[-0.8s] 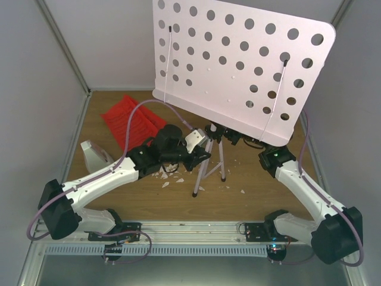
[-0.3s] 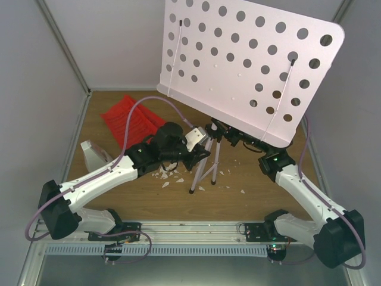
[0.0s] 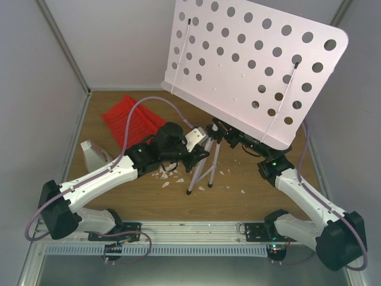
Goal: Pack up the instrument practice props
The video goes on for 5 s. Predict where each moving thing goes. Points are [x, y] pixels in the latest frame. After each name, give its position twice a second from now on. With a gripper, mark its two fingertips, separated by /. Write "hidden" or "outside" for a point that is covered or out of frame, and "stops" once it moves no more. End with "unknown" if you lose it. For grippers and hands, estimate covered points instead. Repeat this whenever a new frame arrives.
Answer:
pink perforated music stand: [247, 89] [252, 107] [257, 124] [251, 142] [242, 155] [242, 158] stops
robot's left gripper: [206, 149]/[208, 152] [206, 148]/[208, 151] [203, 156]/[205, 159] [203, 161]/[205, 163] [203, 168]/[205, 170] [204, 160]/[215, 172] [195, 179]/[209, 196] [189, 186]/[204, 202] [189, 190]/[200, 202] [192, 192]/[199, 201] [189, 187]/[196, 196]
robot's right gripper: [213, 119]/[215, 116] [229, 122]/[231, 121] [230, 134]/[231, 135] [232, 143]/[233, 145] [230, 152]/[231, 155] [231, 159]/[233, 162] [232, 160]/[233, 162] [232, 160]/[233, 162] [232, 161]/[233, 164] [234, 162]/[236, 166] [233, 164]/[238, 173]

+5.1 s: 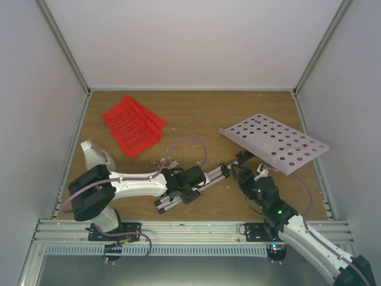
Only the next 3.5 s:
pink perforated music stand: [245, 156] [241, 152] stops
robot's left gripper: [189, 185]/[195, 195] [188, 175]/[193, 185] [183, 170]/[188, 180] [183, 170]/[188, 180] [184, 165]/[193, 184] [173, 130]/[190, 144] [121, 125]/[142, 126] [120, 138]/[141, 139]
robot's right gripper: [232, 165]/[238, 174] [228, 171]/[233, 180] [238, 152]/[252, 155] [244, 144]/[264, 146] [246, 144]/[268, 145] [240, 138]/[263, 138] [274, 124]/[296, 132] [276, 136]/[299, 142]

